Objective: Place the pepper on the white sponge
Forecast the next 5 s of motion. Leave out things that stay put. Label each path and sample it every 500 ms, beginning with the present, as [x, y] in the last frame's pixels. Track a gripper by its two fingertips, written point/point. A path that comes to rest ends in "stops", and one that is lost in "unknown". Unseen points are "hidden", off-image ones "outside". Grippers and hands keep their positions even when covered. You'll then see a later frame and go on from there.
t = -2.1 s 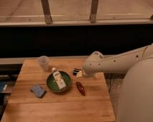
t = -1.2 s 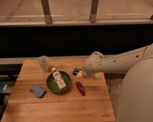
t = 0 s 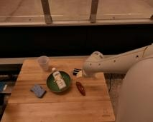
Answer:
dark red pepper: [81, 89] [81, 89] [81, 89] [81, 89] [81, 89] [81, 89] [81, 89] [81, 89] [82, 88] [81, 83] [76, 79]
robot's right gripper: [78, 77]/[94, 77] [77, 77]/[93, 75] [75, 77]/[91, 73] [74, 80]/[90, 76] [73, 88]/[88, 83] [73, 90]/[87, 85] [73, 91]/[85, 86] [77, 90]/[83, 88] [78, 90]/[84, 88] [81, 84]/[82, 84] [79, 79]/[80, 79]

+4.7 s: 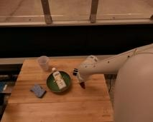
dark red pepper: [80, 81] [72, 78] [64, 74] [55, 74] [51, 75] [49, 76] [46, 78] [42, 81] [39, 84] [39, 86] [39, 88]
robot's right gripper: [80, 82]/[81, 82] [76, 77]/[77, 77] [68, 75]/[69, 75] [56, 74]/[57, 74] [51, 75]/[52, 75] [50, 77]/[51, 76] [47, 79]/[48, 79] [42, 83]/[43, 82] [40, 86]/[41, 85] [40, 88]/[41, 87] [39, 91]/[42, 89]

